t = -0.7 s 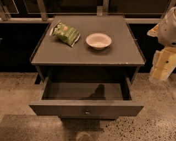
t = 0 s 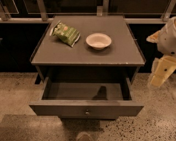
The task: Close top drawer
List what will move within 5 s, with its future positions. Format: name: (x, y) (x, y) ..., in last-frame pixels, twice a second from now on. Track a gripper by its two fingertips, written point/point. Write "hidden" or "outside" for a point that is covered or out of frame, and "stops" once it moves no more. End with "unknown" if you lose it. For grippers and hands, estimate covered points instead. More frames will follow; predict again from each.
gray drawer with metal knob: (87, 93) (87, 93) (87, 93) (87, 93) (87, 93) (87, 93) (87, 93) (87, 89) (87, 87) (87, 86) (87, 82)
robot gripper with yellow fingers: (147, 39)/(152, 87) (144, 64)/(144, 110) (141, 84)/(137, 122) (137, 98)/(132, 123) (133, 107)/(132, 112) (130, 116)/(130, 118) (124, 120)/(124, 122) (119, 112)/(118, 114) (117, 108)/(117, 110) (118, 104)/(118, 106) (120, 97)/(120, 99)

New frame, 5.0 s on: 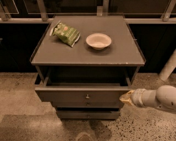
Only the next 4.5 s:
gray drawer with metal knob: (87, 82) (87, 80) (87, 77) (87, 75) stops
robot gripper with yellow fingers: (120, 97)/(120, 99) (120, 94)/(120, 96) (120, 90)/(120, 92) (119, 85)/(118, 87) (119, 85)/(119, 86) (121, 83)/(120, 85) (127, 80)/(126, 82) (130, 77)/(125, 83) (133, 75)/(125, 85) (135, 73)/(124, 85)

